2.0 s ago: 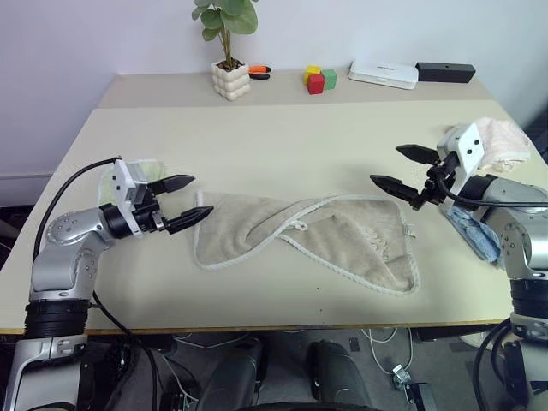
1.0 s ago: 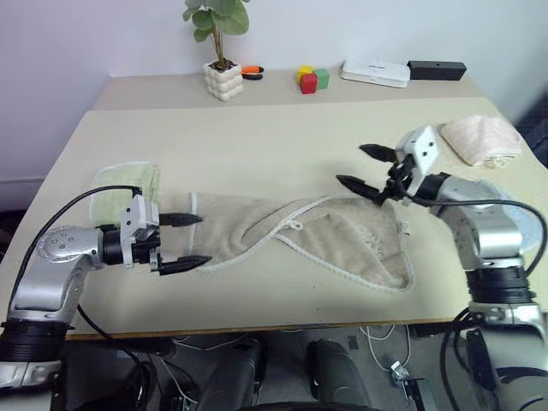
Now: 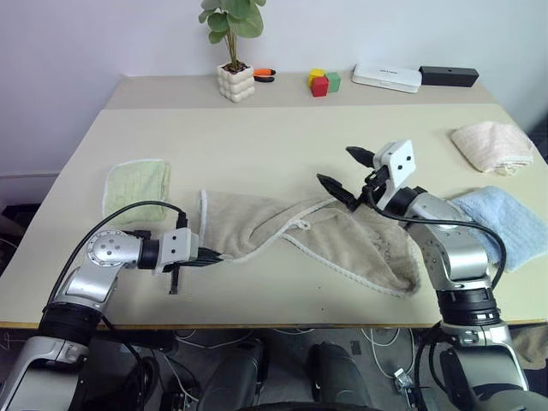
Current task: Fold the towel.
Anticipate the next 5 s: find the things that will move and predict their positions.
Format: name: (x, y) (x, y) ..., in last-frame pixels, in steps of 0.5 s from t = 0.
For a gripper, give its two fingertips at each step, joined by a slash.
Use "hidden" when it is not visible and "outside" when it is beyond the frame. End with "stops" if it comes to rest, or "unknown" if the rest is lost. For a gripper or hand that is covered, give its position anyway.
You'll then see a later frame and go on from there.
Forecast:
beige towel: (310, 235) (314, 233) (315, 233) (306, 207) (290, 163) (282, 172) (285, 208) (290, 221) (293, 211) stops
left gripper: (222, 254)/(223, 259) (217, 217)/(221, 223) (218, 211)/(223, 216) (206, 187)/(210, 192) (186, 149)/(189, 153) (176, 161)/(181, 165) (170, 219)/(176, 225) (176, 227)/(181, 233) (182, 181)/(188, 185) (188, 189)/(193, 193) (186, 172)/(205, 200)
right gripper: (346, 148)/(317, 175) (399, 177)/(370, 195) (390, 194)/(377, 202) (384, 178)/(377, 182) (386, 148)/(380, 152) (390, 160)/(383, 165) (407, 213)/(401, 219) (414, 217)/(408, 223) (403, 188)/(396, 193) (392, 180)/(386, 185) (395, 170)/(373, 199)

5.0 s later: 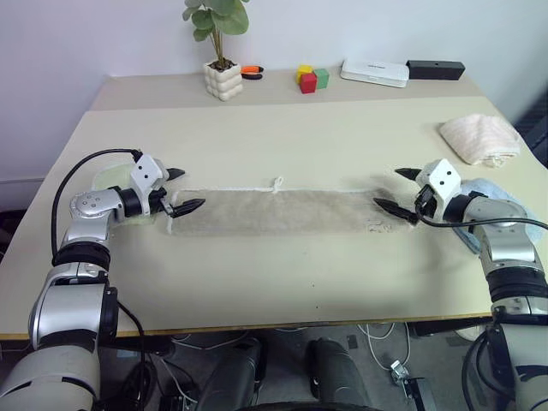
beige towel: (290, 212) (290, 212) (290, 212) (290, 212) (290, 212) (290, 212) (290, 212) (309, 213) (294, 211) (275, 213) (273, 215)
left gripper: (186, 172)/(205, 200) (188, 141)/(192, 143) (251, 184)/(254, 186) (209, 182)/(212, 185) (212, 164)/(232, 177) (219, 167)/(231, 197) (222, 176)/(232, 209) (219, 175)/(230, 208) (219, 171)/(230, 204) (212, 177)/(225, 211) (209, 179)/(223, 212)
right gripper: (395, 170)/(373, 199) (391, 145)/(387, 149) (345, 187)/(341, 190) (380, 188)/(375, 191) (410, 191)/(390, 191) (406, 213)/(403, 215) (392, 214)/(390, 219) (414, 212)/(411, 216) (361, 202)/(356, 205) (303, 219)/(298, 223) (294, 211)/(282, 233)

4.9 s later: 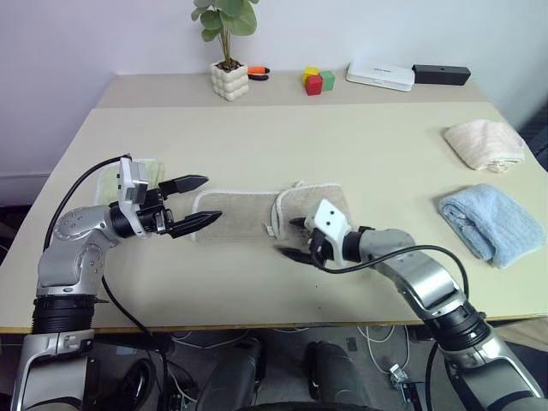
beige towel: (273, 215) (273, 215) (273, 215) (273, 215) (275, 214) (287, 210) (303, 205) (310, 208) (317, 210) stops
left gripper: (209, 179)/(223, 212) (211, 181)/(225, 210) (216, 227)/(232, 237) (218, 234)/(222, 235) (212, 220)/(215, 222) (230, 200)/(234, 203) (265, 182)/(270, 184) (301, 190)/(314, 202) (337, 198)/(359, 219) (312, 170)/(321, 175) (298, 185)/(302, 187)
right gripper: (289, 222)/(277, 248) (310, 170)/(305, 174) (305, 200)/(295, 209) (331, 167)/(313, 201) (354, 175)/(338, 213) (385, 175)/(369, 213) (419, 176)/(400, 214) (419, 160)/(395, 197) (420, 145)/(390, 180) (352, 156)/(338, 166) (333, 188)/(328, 192)

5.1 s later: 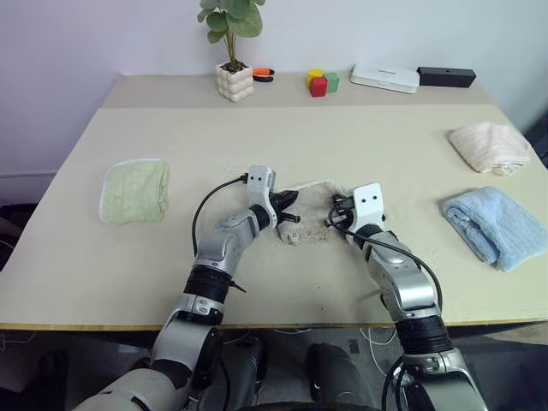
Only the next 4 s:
beige towel: (317, 212) (313, 212) (303, 211) (316, 200) (401, 163) (496, 178) (495, 187) (494, 197) (492, 199)
left gripper: (295, 191)/(299, 193) (279, 176)/(305, 179) (252, 177)/(261, 205) (234, 182)/(240, 213) (252, 181)/(254, 214) (275, 180)/(273, 213) (283, 175)/(284, 208) (290, 171)/(294, 203) (290, 166)/(295, 199)
right gripper: (338, 194)/(333, 198) (369, 182)/(336, 184) (355, 204)/(328, 204) (339, 200)/(333, 203) (424, 160)/(419, 163) (524, 173)/(518, 179) (532, 186)/(525, 195) (540, 199)/(532, 212) (543, 176)/(533, 202)

